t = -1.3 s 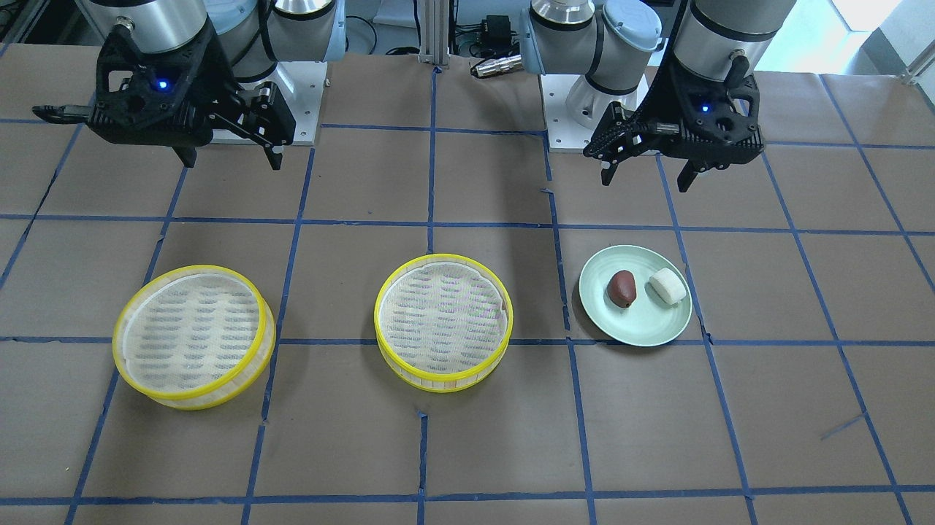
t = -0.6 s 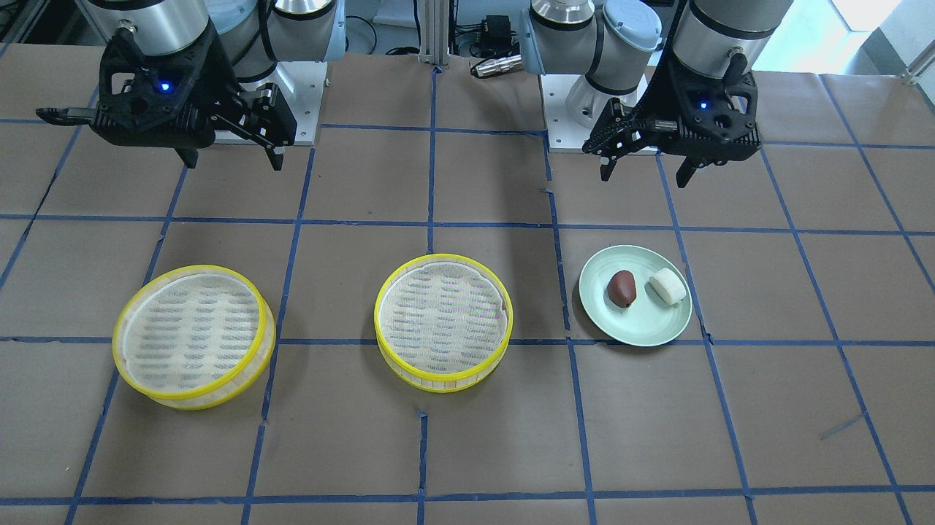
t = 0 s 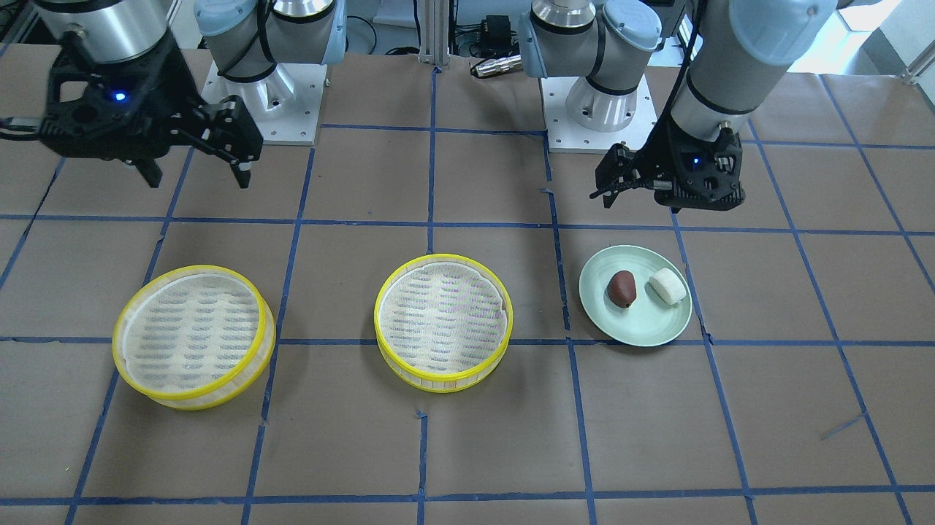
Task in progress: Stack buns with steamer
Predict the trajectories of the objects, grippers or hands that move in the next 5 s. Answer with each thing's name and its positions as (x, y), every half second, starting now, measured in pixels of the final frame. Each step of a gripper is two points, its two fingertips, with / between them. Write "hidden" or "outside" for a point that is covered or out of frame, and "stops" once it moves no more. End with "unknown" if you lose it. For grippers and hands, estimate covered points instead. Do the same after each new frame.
yellow-rimmed steamer tray: (194, 335) (194, 335) (194, 335) (195, 335) (195, 335) (200, 331) (207, 322) (231, 314) (304, 309) (362, 307) (419, 306)
white bun: (668, 286) (668, 286) (668, 286) (668, 286) hidden hidden hidden hidden (479, 316) hidden hidden
robot's left gripper: (669, 214)/(609, 209) (703, 259)/(650, 253) (710, 294)/(660, 290) (686, 294)/(655, 291) (671, 292)/(668, 292) (643, 283)/(640, 283) (522, 293)/(519, 294) (485, 299)/(470, 304) (530, 303)/(479, 311) (638, 312)/(585, 313) (666, 293)/(618, 294)
robot's right gripper: (229, 190)/(148, 189) (126, 267)/(52, 269) (145, 302)/(84, 304) (169, 307)/(113, 309) (167, 312)/(123, 314) (152, 315)/(145, 316) (144, 318)/(139, 318) (158, 308)/(153, 308) (241, 295)/(235, 294) (338, 284)/(333, 283) (375, 285)/(369, 284)

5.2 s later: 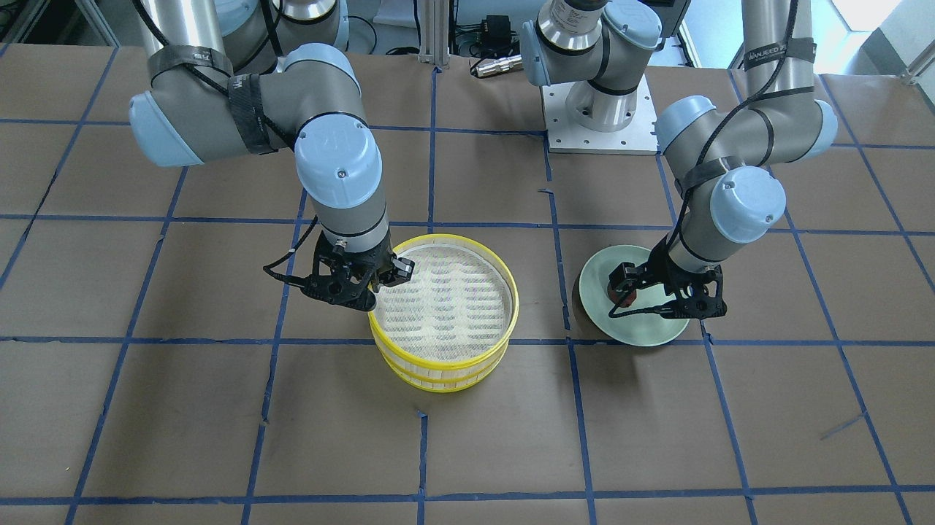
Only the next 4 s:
brown bun: (622, 287) (621, 292) (620, 296) (618, 300) (569, 305) (514, 309) (482, 312) (488, 312) (494, 312)
robot's left gripper: (660, 290)/(615, 291) (629, 290)/(618, 290) (638, 300)/(634, 300) (629, 299)/(625, 299) (524, 281)/(520, 281) (470, 293)/(461, 294) (485, 292)/(445, 298) (536, 303)/(491, 305) (656, 250)/(592, 248)
robot's right gripper: (376, 287)/(371, 285) (379, 287)/(373, 286) (382, 286)/(374, 284) (390, 286)/(346, 277) (325, 215)/(269, 205) (290, 139)/(227, 132) (281, 131)/(214, 128) (283, 133)/(206, 132) (282, 141)/(204, 141)

